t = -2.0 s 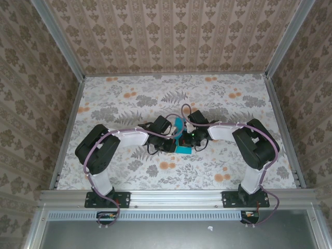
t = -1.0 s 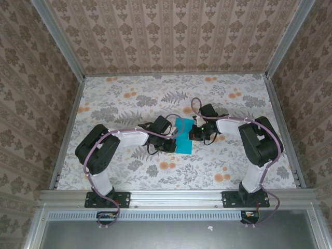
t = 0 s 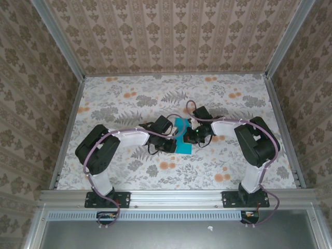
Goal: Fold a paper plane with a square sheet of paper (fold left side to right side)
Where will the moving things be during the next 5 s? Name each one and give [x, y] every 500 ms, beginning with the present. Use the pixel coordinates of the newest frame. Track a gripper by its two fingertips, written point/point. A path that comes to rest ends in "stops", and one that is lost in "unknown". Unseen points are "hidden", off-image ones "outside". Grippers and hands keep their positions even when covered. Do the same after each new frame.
blue folded paper: [184, 136] [183, 136] [183, 136] [183, 137] [184, 137] [184, 137] [184, 136] [184, 136] [182, 116] [172, 101] [171, 102]
robot's left gripper: [174, 151]/[174, 151] [180, 147]/[180, 147] [179, 148]/[179, 148] [172, 151]/[172, 151] [164, 148]/[166, 148] [169, 139]/[174, 139] [175, 137]/[175, 137] [174, 135]/[174, 135] [153, 120]/[164, 120] [158, 108]/[163, 110] [164, 108]/[165, 109]
robot's right gripper: [184, 142]/[184, 142] [184, 142]/[184, 142] [184, 143]/[184, 143] [184, 143]/[184, 143] [184, 140]/[185, 141] [192, 130]/[203, 132] [186, 137]/[196, 140] [180, 136]/[184, 138] [185, 117]/[185, 117] [173, 107]/[173, 107] [172, 108]/[172, 108]

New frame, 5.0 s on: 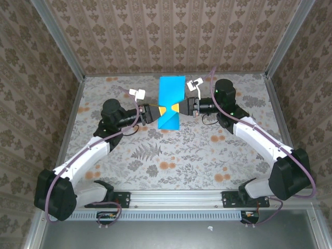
blue folded paper: [171, 102] [174, 109] [161, 125] [157, 133] [158, 138] [160, 142] [160, 141] stops
robot's left gripper: [164, 108]/[165, 109] [168, 117]/[168, 117] [160, 131]/[160, 131] [158, 141]/[158, 141] [165, 145]/[167, 146] [165, 143]/[181, 142] [144, 135]/[156, 129] [150, 139]/[156, 134] [156, 135]/[156, 135] stops
robot's right gripper: [172, 108]/[172, 108] [191, 107]/[198, 107] [223, 115]/[244, 117] [228, 117]/[249, 119] [225, 119]/[247, 121] [216, 122]/[236, 123] [183, 131]/[192, 132] [169, 140]/[181, 137] [164, 168]/[173, 151] [157, 162]/[164, 147] [160, 151]/[160, 151]

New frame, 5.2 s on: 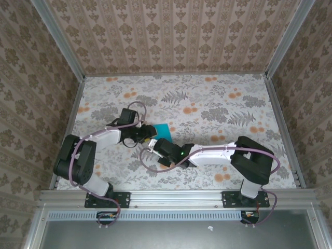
robot's left gripper: [151, 138]/[156, 134] [153, 130]/[156, 128] [161, 133]/[163, 132] [163, 137]/[165, 136] stops
robot's right gripper: [162, 152]/[162, 152] [163, 153]/[163, 153] [164, 153]/[164, 153] [166, 151]/[166, 151] [167, 149]/[167, 149] [168, 148]/[168, 148] [169, 147]/[169, 147] stops

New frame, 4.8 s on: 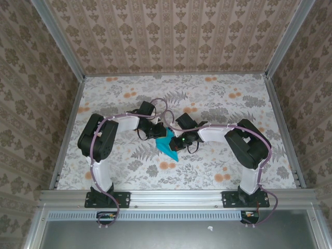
robot's left gripper: [165, 137]/[166, 137] [162, 133]/[165, 133] [162, 139]/[164, 138] [166, 145]/[168, 145] [164, 149]/[165, 149] [164, 150]/[165, 150] [164, 150]/[165, 150] [164, 150]/[165, 150] [163, 150]/[165, 149] [164, 146]/[166, 146] [169, 150]/[171, 150]
robot's right gripper: [171, 148]/[171, 148] [171, 149]/[171, 149] [171, 149]/[171, 149] [171, 149]/[171, 149] [171, 149]/[171, 149] [169, 149]/[173, 148] [175, 144]/[178, 143] [173, 157]/[175, 157] stops

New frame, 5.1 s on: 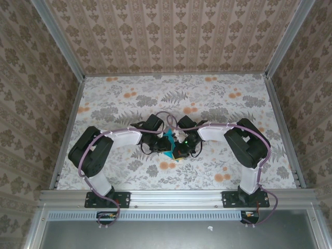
blue folded paper: [165, 142] [164, 143] [158, 146] [159, 144] [161, 141] [164, 138] stops
robot's left gripper: [168, 150]/[170, 150] [166, 152]/[167, 152] [160, 154]/[161, 154] [161, 152]/[162, 152] [163, 149]/[164, 149] [167, 146]/[167, 146] [166, 146]/[167, 146] [171, 144]/[171, 144] [169, 148]/[170, 148] [166, 149]/[166, 149] [152, 148]/[153, 148]
robot's right gripper: [175, 159]/[175, 159] [175, 159]/[175, 159] [174, 158]/[174, 158] [176, 154]/[176, 154] [177, 144]/[177, 144] [176, 149]/[176, 149] stops

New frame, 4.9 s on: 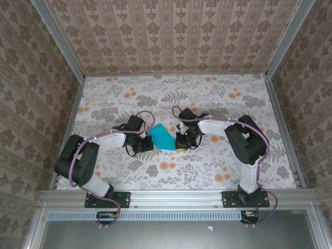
robot's left gripper: [152, 149]/[152, 149] [163, 145]/[164, 145] [164, 147]/[165, 147] [164, 147]/[164, 147] [153, 134]/[160, 133] [148, 143]/[154, 139] [155, 134]/[158, 133] [157, 132]/[159, 131] [148, 135]/[154, 130] [153, 141]/[158, 137] [158, 140]/[164, 137]
robot's right gripper: [177, 150]/[178, 150] [177, 150]/[178, 150] [178, 150]/[178, 150] [186, 152]/[186, 152] [182, 139]/[189, 139] [172, 146]/[180, 141] [168, 151]/[174, 144] [170, 147]/[173, 144] [170, 145]/[170, 144] stops

